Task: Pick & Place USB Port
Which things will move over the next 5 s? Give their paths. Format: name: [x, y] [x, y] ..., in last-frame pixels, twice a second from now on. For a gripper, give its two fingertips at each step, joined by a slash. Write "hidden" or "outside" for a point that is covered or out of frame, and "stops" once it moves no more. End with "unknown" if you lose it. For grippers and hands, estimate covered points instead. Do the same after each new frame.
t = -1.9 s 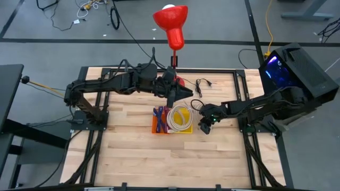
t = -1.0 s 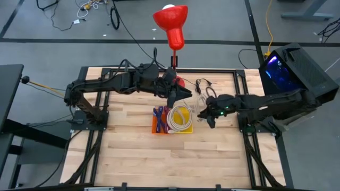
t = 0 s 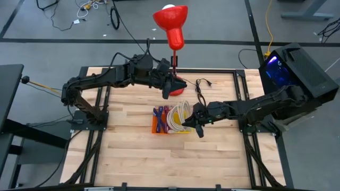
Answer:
white coiled USB cable: [184, 115] [182, 116] [180, 117] stops
robot's left gripper: [186, 83]/[186, 85] [185, 84]/[186, 86] [185, 85]/[186, 87] [185, 85]/[186, 87] [185, 86]/[186, 89] [184, 88]/[185, 91] [161, 101]/[163, 104] [151, 103]/[154, 106] [126, 92]/[129, 95] [114, 88]/[117, 90] [111, 89]/[113, 91]
robot's right gripper: [182, 124]/[182, 123] [180, 125]/[180, 124] [179, 123]/[179, 122] [179, 124]/[179, 121] [179, 119]/[180, 116] [179, 119]/[181, 116] [183, 117]/[184, 114] [201, 105]/[202, 102] [212, 103]/[213, 99] [221, 99]/[221, 95] [228, 96]/[228, 93]

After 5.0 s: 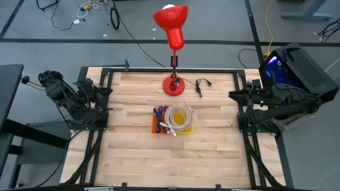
robot's left gripper: [111, 89]/[113, 91] [101, 74]/[102, 75] [106, 79]/[107, 80] [115, 91]/[115, 91] [119, 96]/[119, 96] [118, 94]/[118, 94] [114, 89]/[115, 90] [120, 98]/[121, 98] [122, 102]/[122, 103] [124, 106]/[125, 107] [123, 102]/[124, 102]
robot's right gripper: [228, 96]/[228, 93] [233, 93]/[233, 91] [232, 90]/[233, 89] [225, 98]/[225, 96] [218, 101]/[218, 99] [215, 101]/[215, 100] [213, 101]/[213, 101] stops

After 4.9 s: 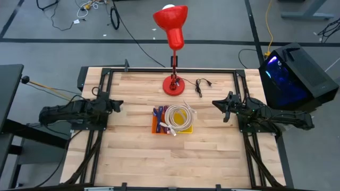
robot's left gripper: [122, 101]/[123, 101] [126, 108]/[127, 108] [133, 112]/[133, 114] [133, 116]/[132, 118] stops
robot's right gripper: [212, 103]/[212, 102] [212, 103]/[212, 102] [212, 103]/[212, 102] [212, 103]/[212, 102] [211, 105]/[212, 104] [210, 114]/[210, 113] stops

